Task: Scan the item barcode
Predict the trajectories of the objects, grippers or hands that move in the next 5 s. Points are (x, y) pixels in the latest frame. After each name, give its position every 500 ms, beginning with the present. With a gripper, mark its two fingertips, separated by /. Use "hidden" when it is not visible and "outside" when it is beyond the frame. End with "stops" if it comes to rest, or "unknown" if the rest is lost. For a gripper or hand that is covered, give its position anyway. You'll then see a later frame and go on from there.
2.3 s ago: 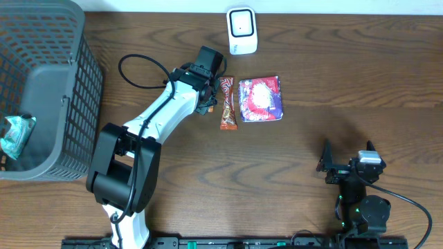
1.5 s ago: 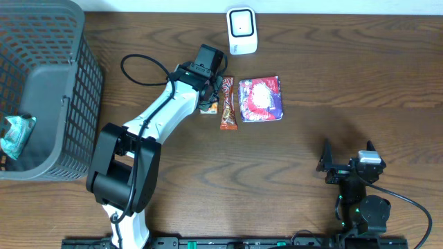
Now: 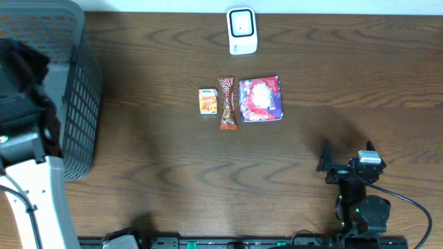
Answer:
teal snack packet: hidden hidden hidden hidden hidden hidden hidden (28, 94) (88, 37) (173, 61) (181, 92)
robot's left gripper: outside/(8, 49) outside/(0, 100) outside/(15, 110) (8, 131)/(35, 120) (5, 132)/(33, 124) (15, 139)/(32, 132) (25, 136)/(27, 135) (0, 70)/(2, 68) (97, 22)/(98, 20) (176, 57)/(178, 57) (186, 91)/(188, 90)

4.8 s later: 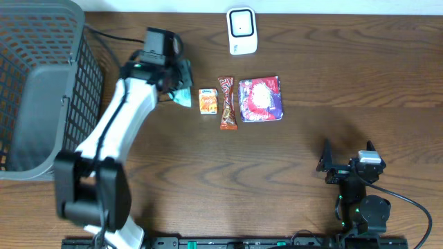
teal snack packet: (180, 88) (182, 98) stops
robot's left gripper: (183, 78)/(185, 77) (182, 91)/(190, 89) (170, 79)/(200, 72) (134, 103)/(171, 93) (130, 126)/(168, 116) stops
robot's right gripper: (328, 140)/(366, 142) (328, 140)/(366, 142) (328, 140)/(366, 142) (328, 140)/(366, 142) (328, 140)/(366, 142) (328, 140)/(366, 142) (328, 140)/(366, 142) (328, 140)/(366, 142) (293, 156)/(318, 144) (295, 168)/(310, 143) (308, 145)/(337, 124)

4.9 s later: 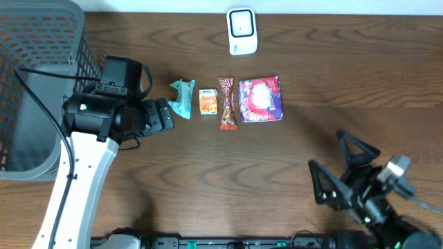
red and purple square packet: (260, 99) (260, 99) (260, 99) (260, 99) (260, 99) (260, 99) (260, 99) (274, 98) (319, 90) (327, 93) (305, 97)
robot's right gripper: (311, 157)/(337, 130) (297, 125)/(326, 119) (283, 112)/(304, 117) (289, 101)/(311, 107) (287, 101)/(316, 107) (280, 87)/(308, 89) (263, 95)/(280, 98) (271, 105)/(272, 106) (336, 86)/(337, 86) (338, 97)/(341, 97) (266, 96)/(290, 89)

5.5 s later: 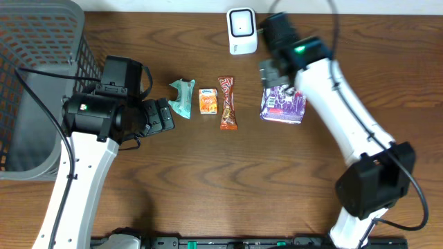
red and purple square packet: (283, 101) (282, 100) (288, 97) (308, 91) (310, 91) (284, 95) (272, 95) (268, 95) (268, 94) (268, 94) (265, 42)
robot's right gripper: (273, 76)/(306, 69) (299, 86)/(319, 92) (295, 106)/(295, 106) (329, 89)/(329, 89) (313, 87)/(319, 86) (254, 91)/(281, 86) (251, 73)/(278, 73) (288, 78)/(316, 82) (275, 94)/(292, 97) (279, 100)/(279, 100) (277, 40)/(277, 40)

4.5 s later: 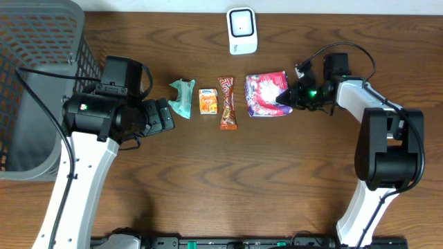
red and purple square packet: (268, 94) (265, 42) (253, 17) (249, 15) (312, 25) (386, 52) (408, 73) (413, 80) stops
robot's right gripper: (279, 100)/(279, 100) (277, 40)/(277, 40) (254, 15)/(254, 15) (250, 23)/(250, 23) (323, 28)/(323, 28) (396, 67)/(396, 67) (419, 47)/(424, 72) (340, 24)/(344, 39) (239, 78)/(260, 79) (222, 86)/(241, 84) (234, 97)/(234, 97)

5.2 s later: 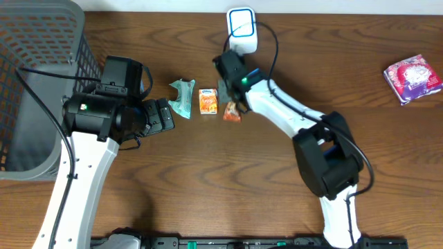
red and purple square packet: (413, 80) (413, 80) (413, 80) (413, 80) (413, 80) (416, 80) stops
red-brown chocolate bar: (231, 95) (245, 22) (239, 27) (295, 24) (355, 67) (368, 78) (369, 78) (369, 78) (389, 86) stops
robot's right gripper: (234, 85)/(234, 85) (247, 7)/(247, 7) (243, 18)/(243, 18) (303, 11)/(303, 11) (373, 71)/(373, 71) (397, 80)/(406, 80) (347, 54)/(353, 53) (359, 75)/(363, 75) (377, 68)/(389, 71) (269, 50)/(282, 49) (206, 93)/(217, 91)

